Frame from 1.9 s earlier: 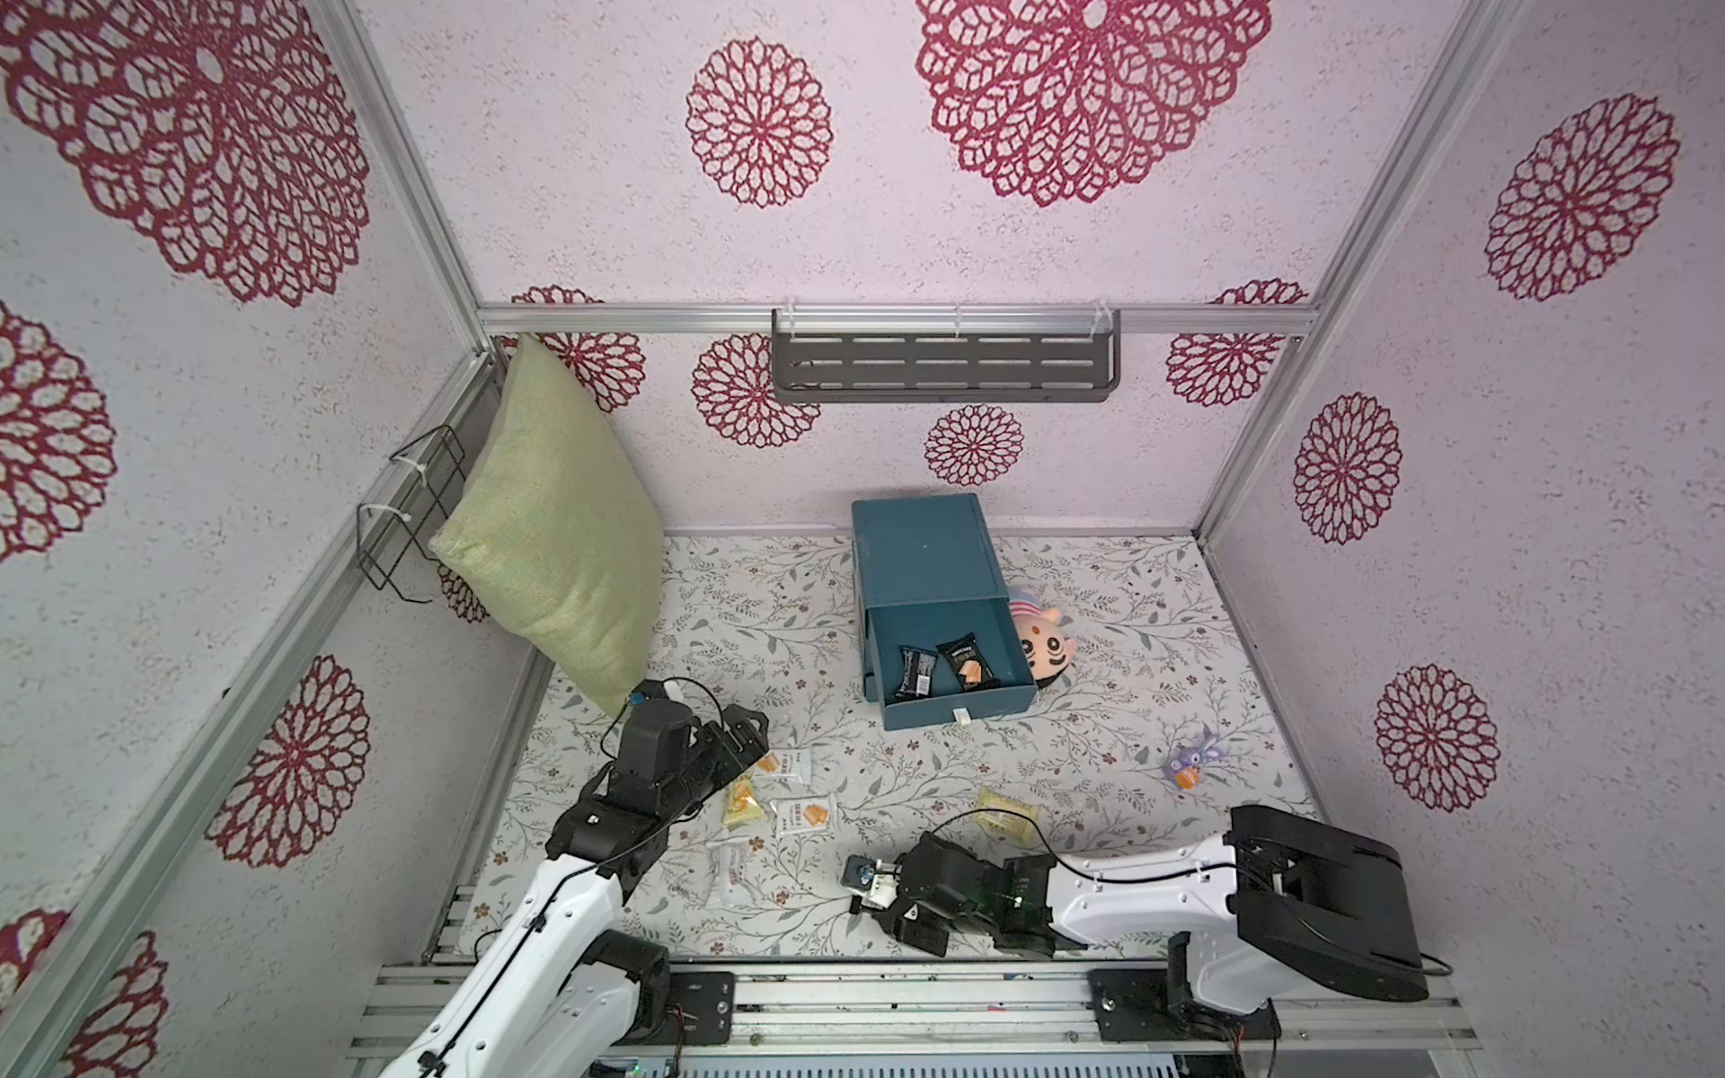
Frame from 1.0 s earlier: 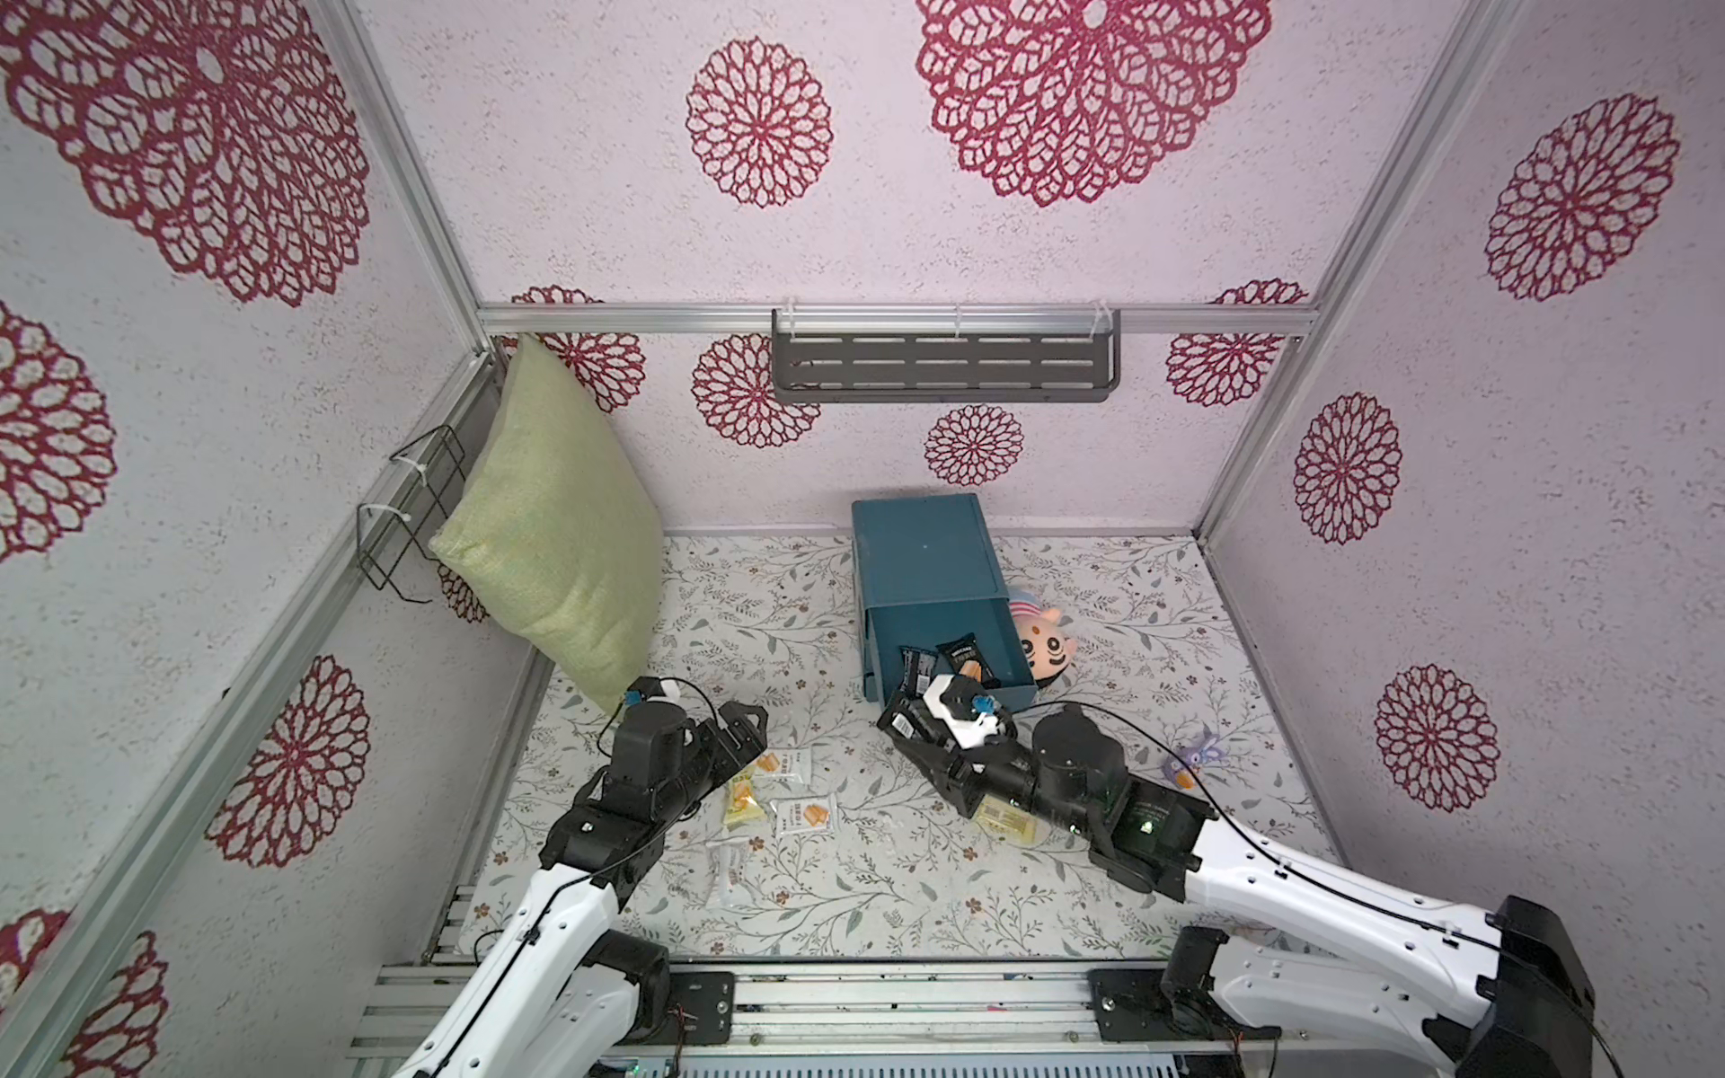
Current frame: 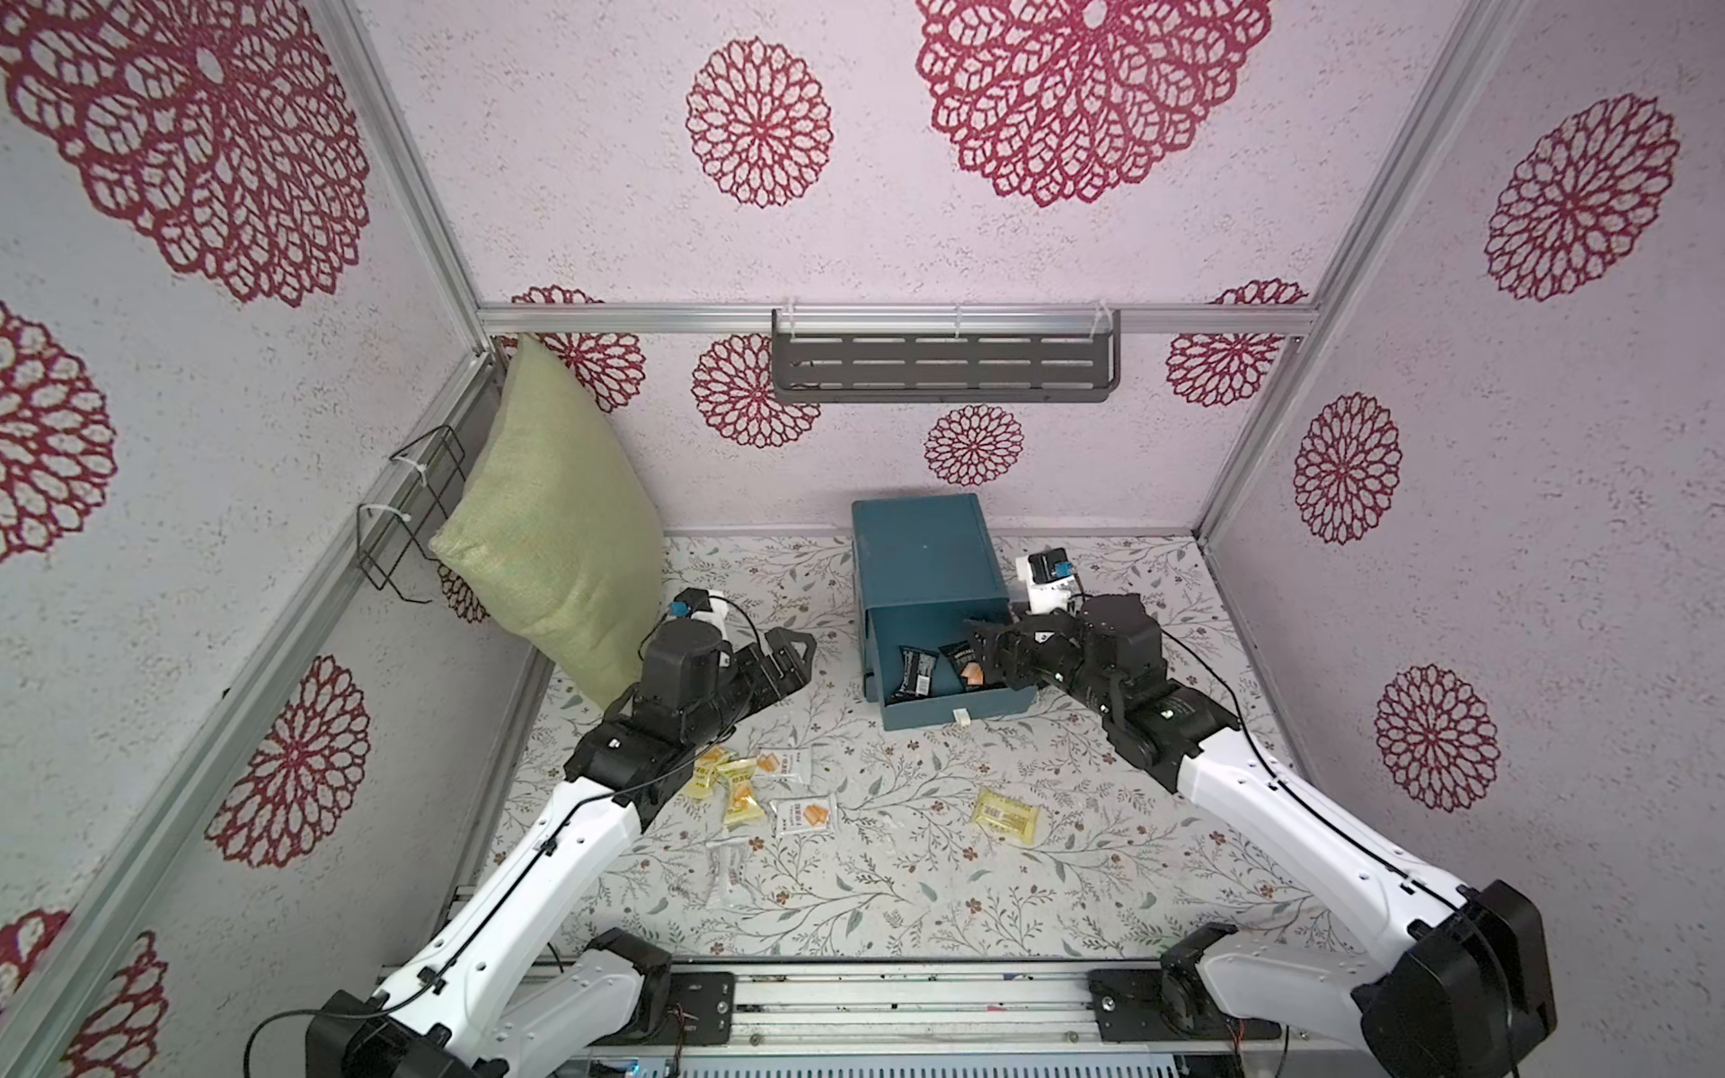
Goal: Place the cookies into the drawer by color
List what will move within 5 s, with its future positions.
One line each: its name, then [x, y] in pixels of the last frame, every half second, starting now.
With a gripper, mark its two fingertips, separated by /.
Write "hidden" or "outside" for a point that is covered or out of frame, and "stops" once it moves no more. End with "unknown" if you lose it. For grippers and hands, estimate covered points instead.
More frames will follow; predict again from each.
teal top drawer: [946, 666] [946, 666] [946, 666] [942, 645] [938, 625] [934, 604] stops
robot's left gripper: [761, 671]/[814, 641] [792, 609]/[851, 585] [821, 546]/[875, 520] [838, 579]/[881, 560] stops
robot's right gripper: [965, 624]/[1015, 607] [984, 688]/[1024, 662] [954, 801]/[984, 772] [941, 764]/[980, 744] [928, 692]/[972, 682] [922, 642]/[964, 639] [923, 617]/[964, 622] [924, 654]/[965, 660] [933, 660]/[955, 673] [926, 649]/[938, 665] [923, 650]/[933, 665]

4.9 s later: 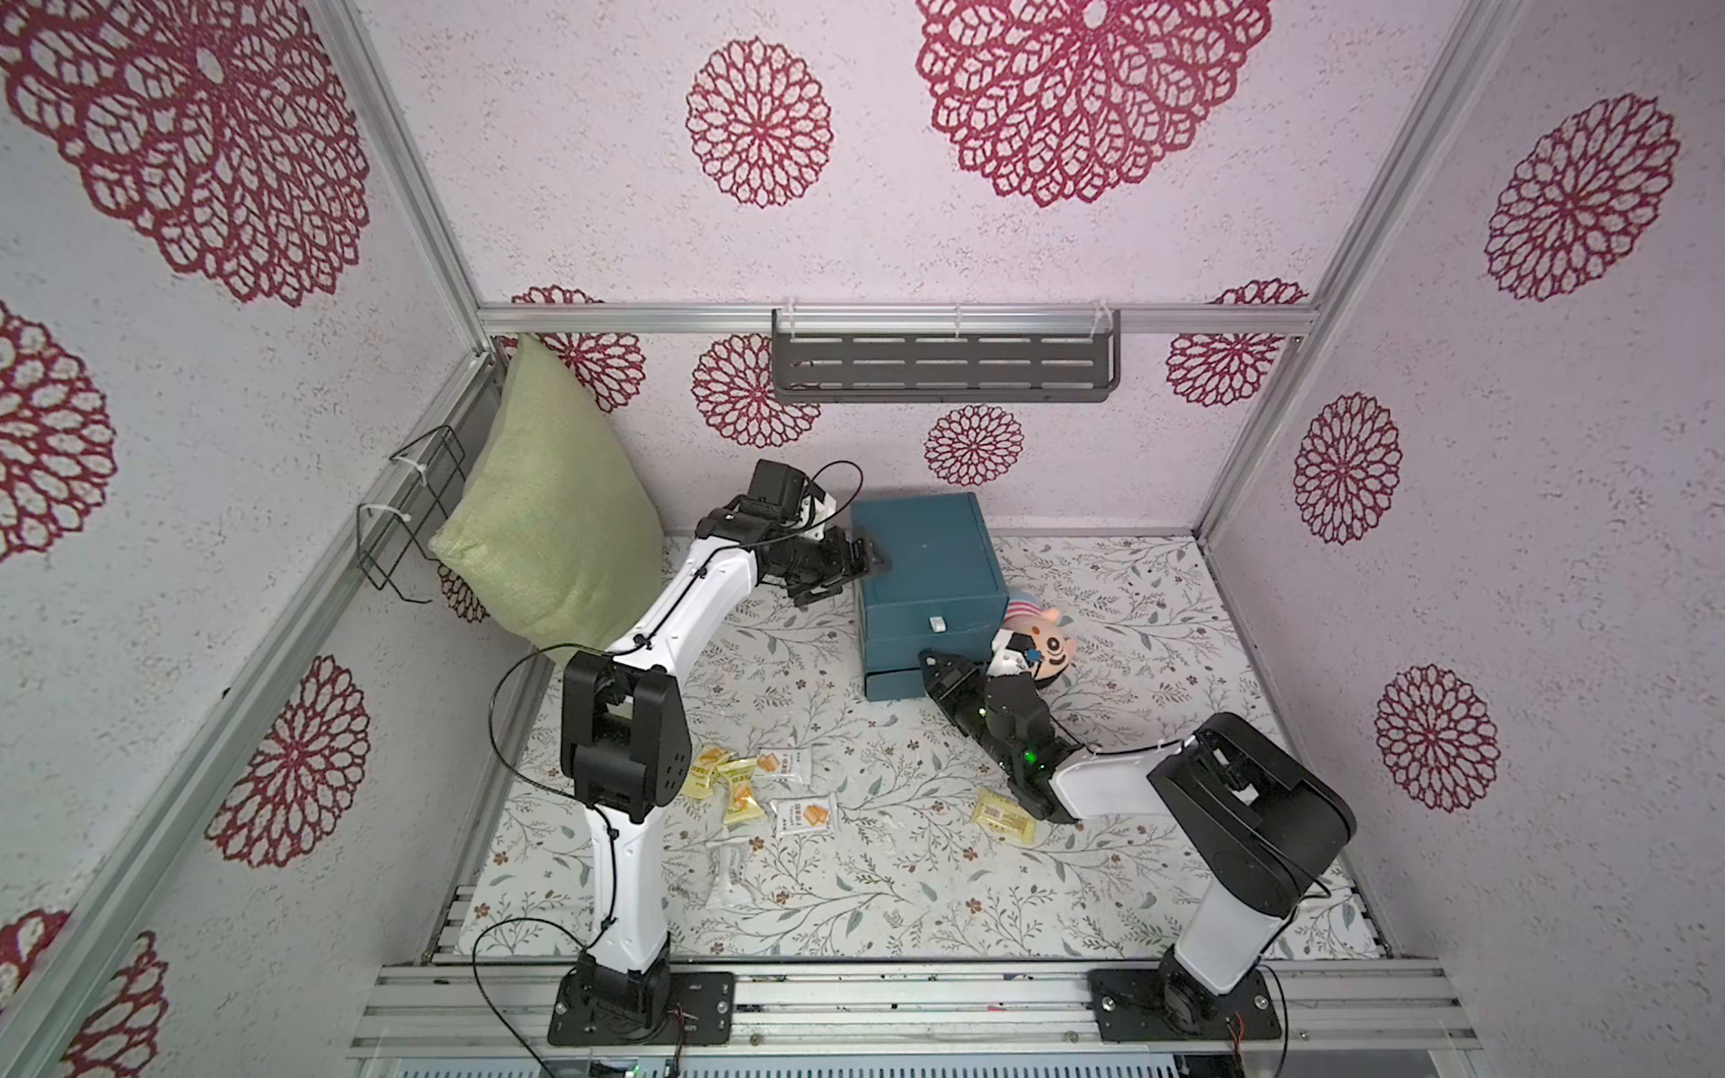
teal middle drawer: [927, 631] [927, 631] [931, 647] [935, 669] [938, 690] stops
robot's left gripper: [841, 588]/[890, 565] [841, 589]/[890, 565] [840, 589]/[889, 565] [839, 589]/[888, 565] [837, 588]/[886, 565] [813, 556]/[868, 534] [757, 658]/[814, 633] [728, 732]/[784, 700] stops
robot's right gripper: [924, 651]/[934, 666] [927, 655]/[928, 656] [930, 687]/[931, 688] [935, 737]/[937, 738] [929, 750]/[946, 758] [931, 769]/[976, 770] [980, 787]/[1032, 785] [978, 807]/[1030, 801] [973, 806]/[1025, 795] [963, 847]/[1003, 832] [963, 859]/[1005, 841]

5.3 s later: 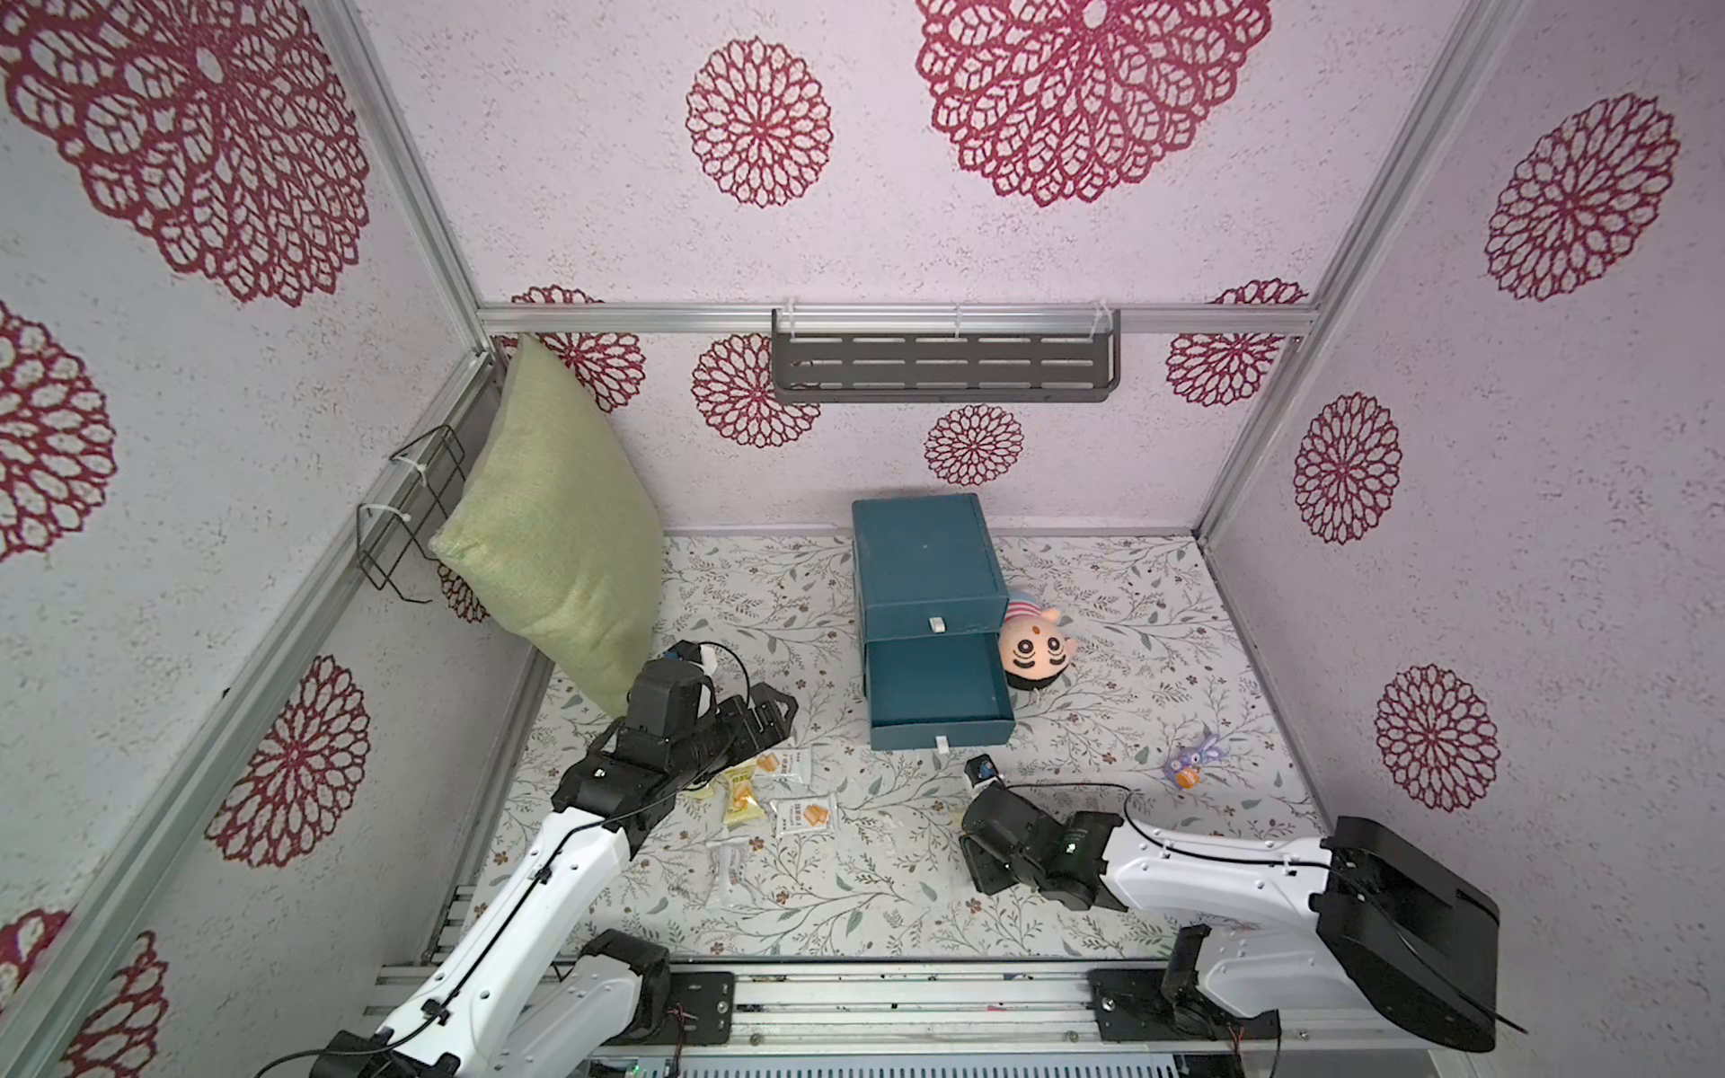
pale yellow cookie packet: hidden hidden [922, 819] [935, 714] [962, 672] [959, 691] stops
robot's left gripper: [742, 734]/[795, 704] [741, 737]/[794, 707] [724, 747]/[779, 715] [720, 770]/[775, 736] [729, 797]/[791, 766] [730, 806]/[786, 780] [715, 809]/[768, 788] [733, 801]/[758, 792] [745, 767]/[766, 759] [817, 685]/[840, 679] [894, 672]/[926, 668]
robot's right gripper: [966, 853]/[1003, 837] [963, 857]/[990, 843] [921, 850]/[944, 833] [928, 741]/[952, 729] [963, 687]/[988, 681] [953, 683]/[1002, 670] [977, 713]/[1030, 697] [982, 732]/[1039, 712] [986, 743]/[1042, 725] [994, 764]/[1049, 750] [997, 768]/[1051, 756]

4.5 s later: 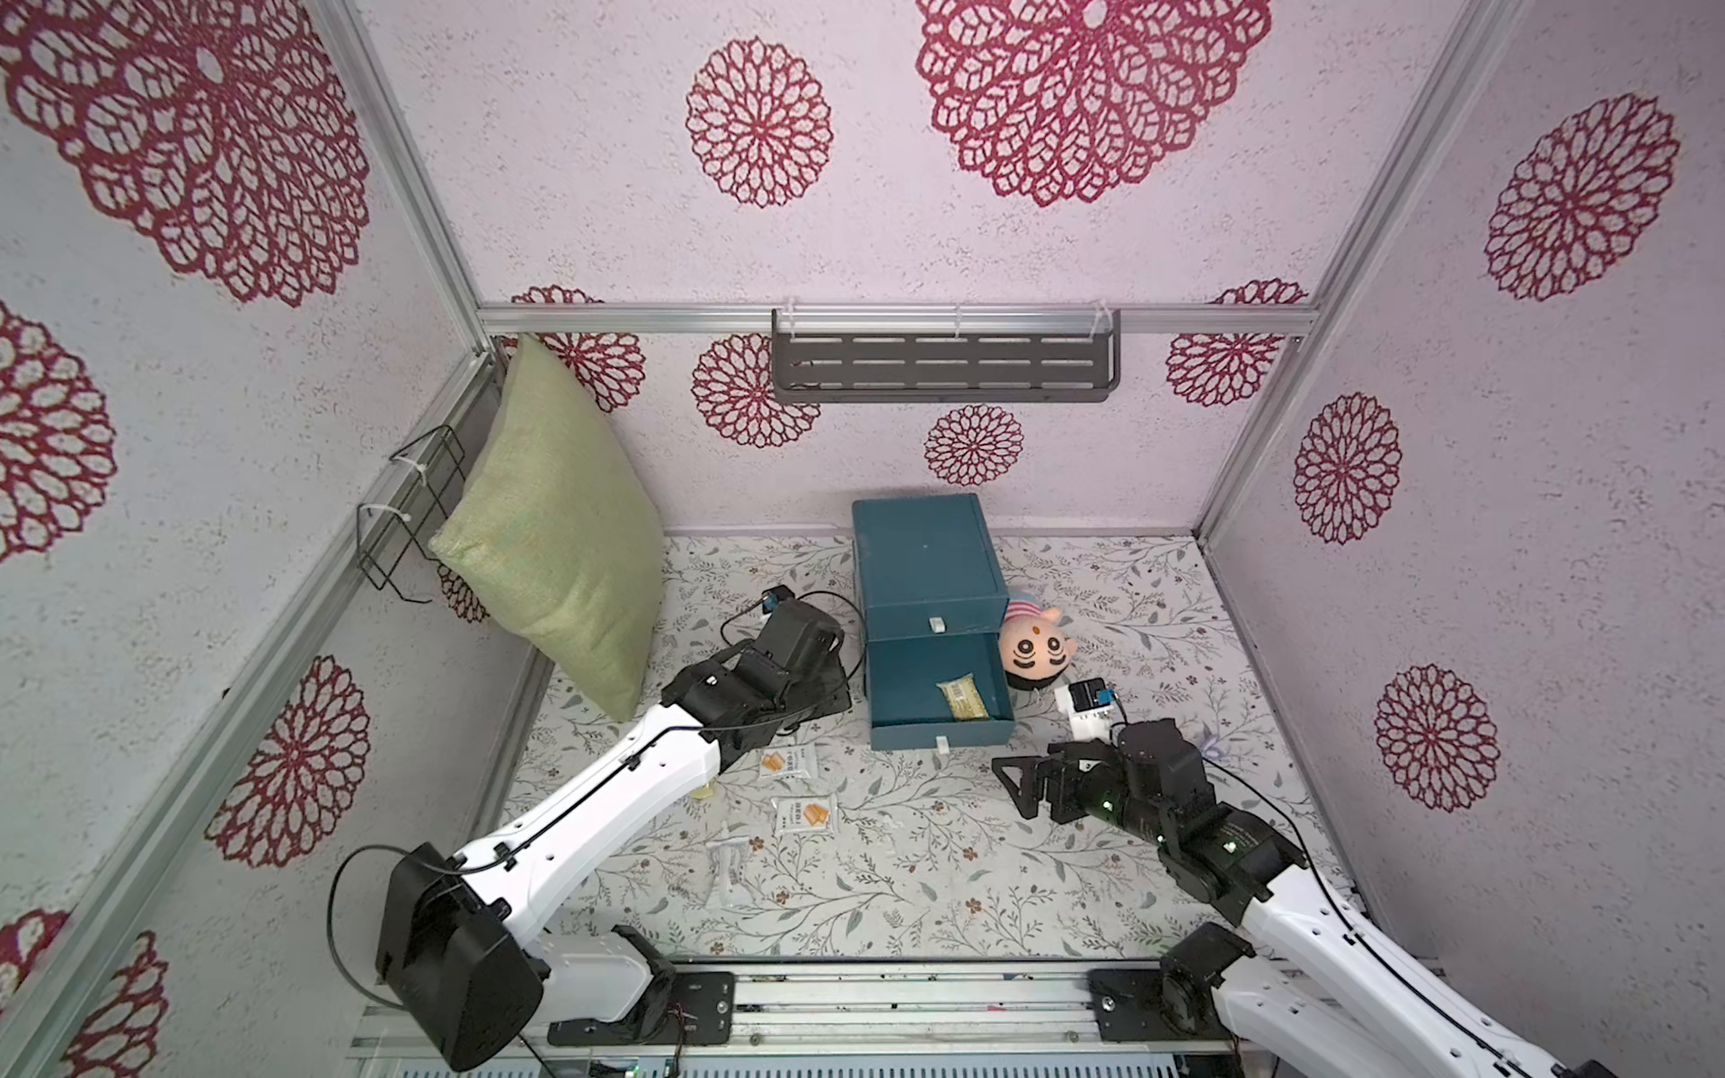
robot's left gripper: [817, 685]/[840, 679] [894, 672]/[926, 668] [854, 676]/[919, 669] [714, 739]/[781, 713] [674, 779]/[732, 740] [702, 784]/[755, 745] [715, 779]/[755, 755] [718, 766]/[742, 753] [724, 753]/[749, 740] [791, 696]/[819, 687] [882, 670]/[912, 665]

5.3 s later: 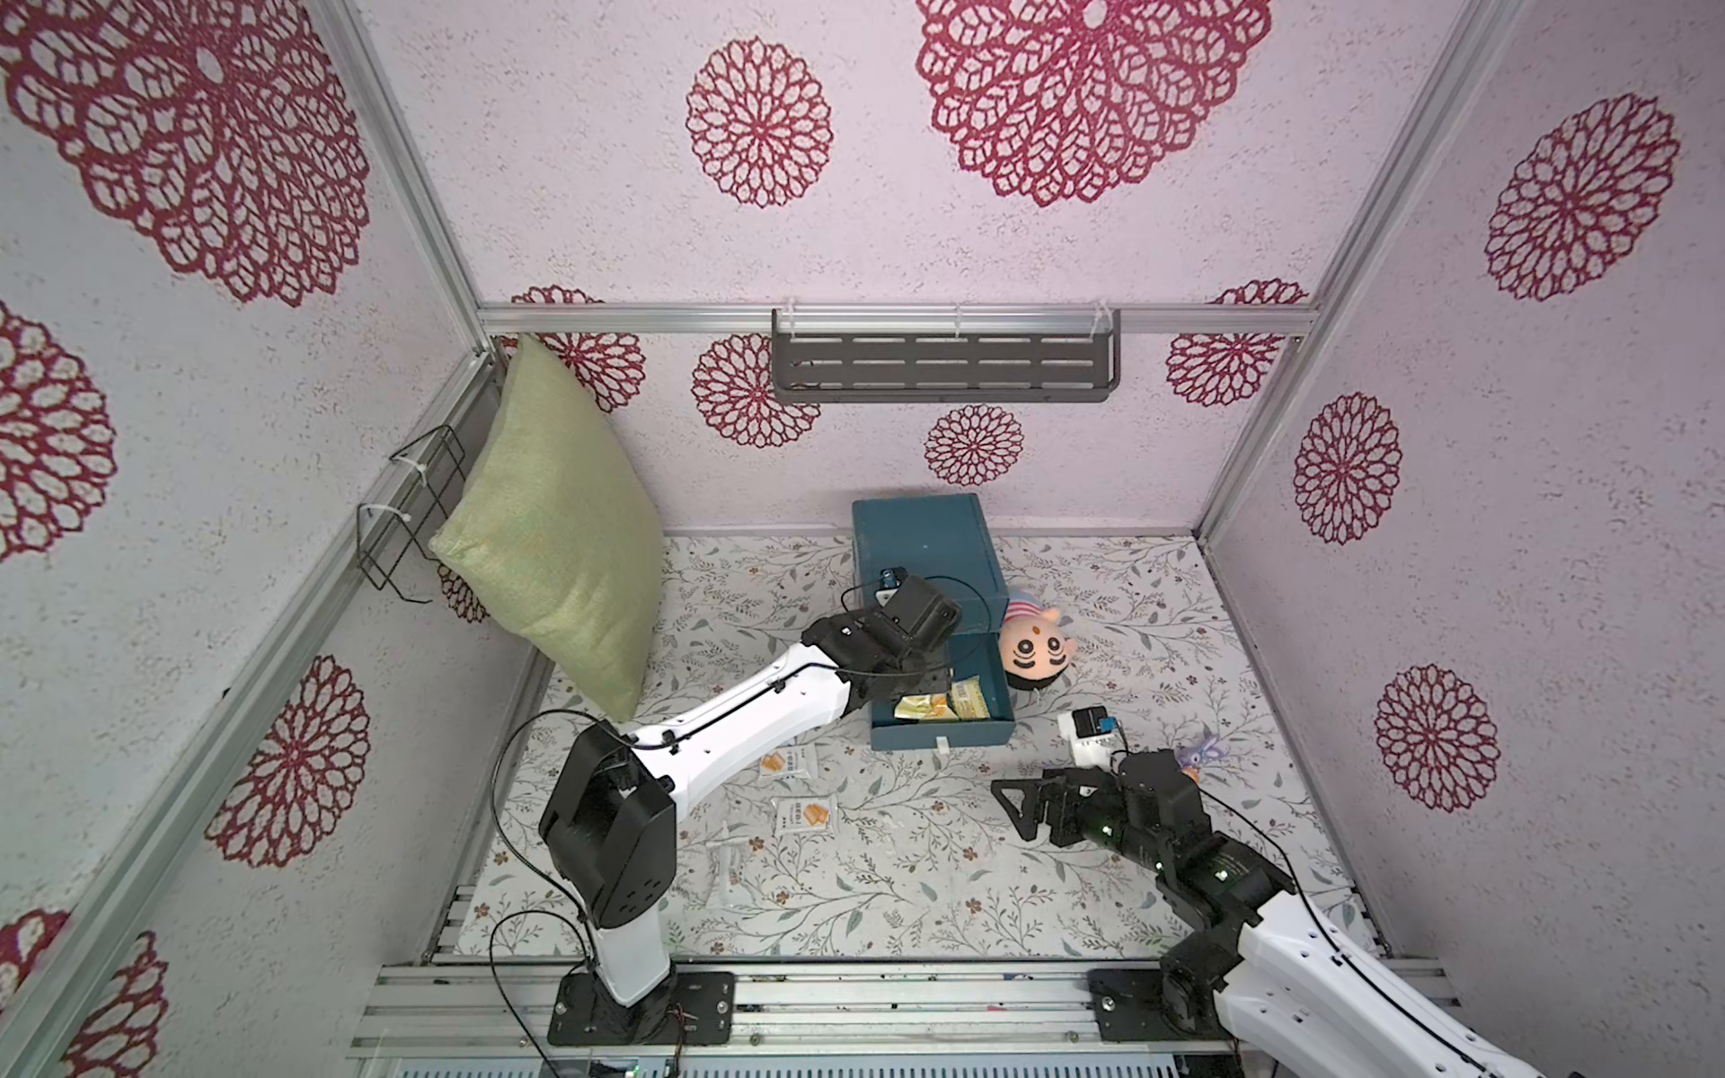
teal middle drawer: [938, 690] [938, 690] [938, 690] [937, 685] [935, 672] [933, 660] [932, 649] [930, 639] stops
pale yellow cookie packet: [968, 698] [969, 698] [970, 698] [970, 691] [968, 674] [966, 656] hidden hidden hidden hidden hidden
yellow cookie packet: [938, 695] [939, 693] [940, 691] [939, 684] [937, 668] [934, 653] hidden hidden hidden hidden hidden
yellow cookie packet: [914, 703] [905, 702] [897, 701] [891, 694] [889, 676] [888, 659] hidden hidden hidden hidden hidden
robot's left gripper: [898, 669]/[941, 664] [868, 629]/[943, 623] [807, 536]/[877, 521] [825, 565]/[884, 553] stops
robot's right gripper: [993, 786]/[1043, 776] [980, 789]/[1021, 778] [938, 782]/[979, 767] [935, 735]/[973, 727] [933, 680]/[966, 681] [957, 708]/[971, 714] [943, 663]/[952, 672] [947, 669]/[953, 680] [943, 666]/[948, 678] [941, 659]/[946, 671] [936, 690]/[946, 711]

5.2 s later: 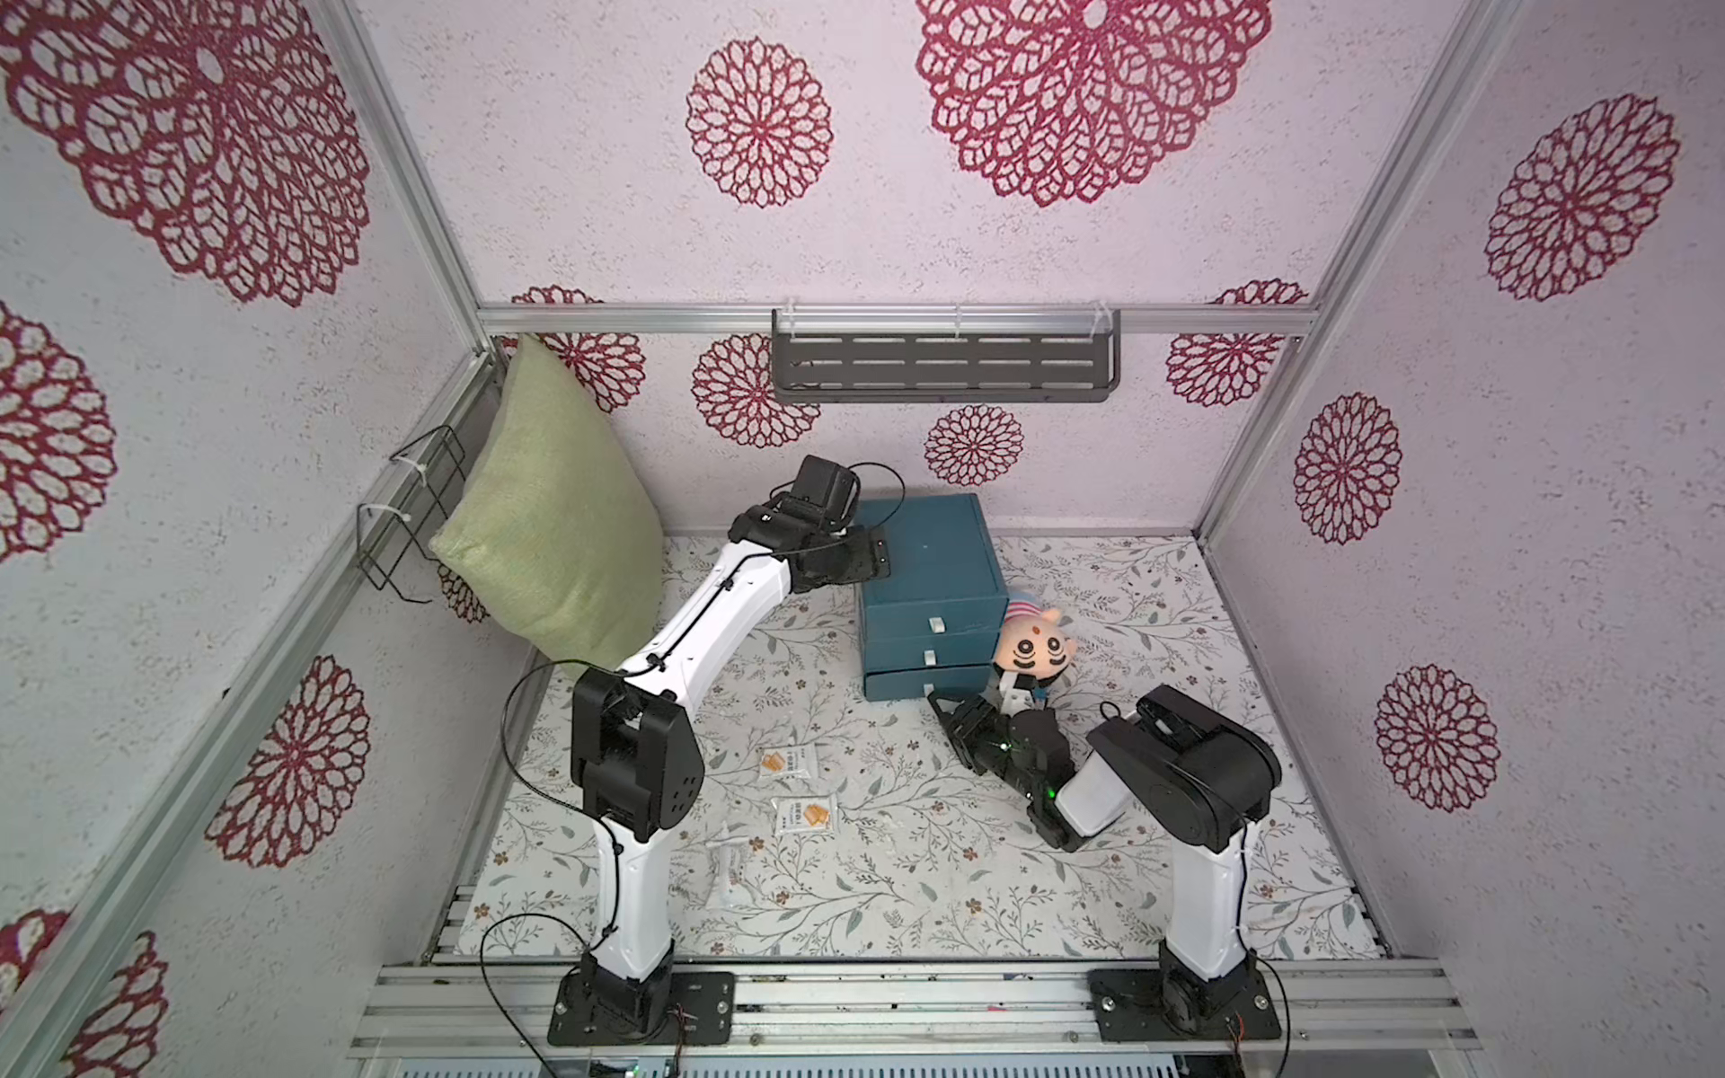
teal bottom drawer: [924, 660] [924, 660] [924, 659] [926, 663] [928, 682] [932, 707] [935, 721] stops
robot's left gripper: [825, 572]/[885, 560] [823, 574]/[886, 561] [822, 575]/[885, 562] [822, 575]/[885, 562] [822, 576]/[884, 563] [823, 576]/[885, 562] [823, 576]/[885, 561] [810, 589]/[876, 574] [747, 671]/[816, 649] [710, 815]/[776, 780] [703, 888]/[749, 858]
robot's right gripper: [932, 693]/[943, 715] [926, 687]/[933, 703] [929, 683]/[932, 692] [930, 684]/[931, 686] [934, 715]/[935, 717] [935, 757]/[936, 759] [942, 773]/[943, 775] [938, 760]/[959, 771] [943, 784]/[991, 778] [941, 813]/[990, 795] [941, 814]/[990, 795]

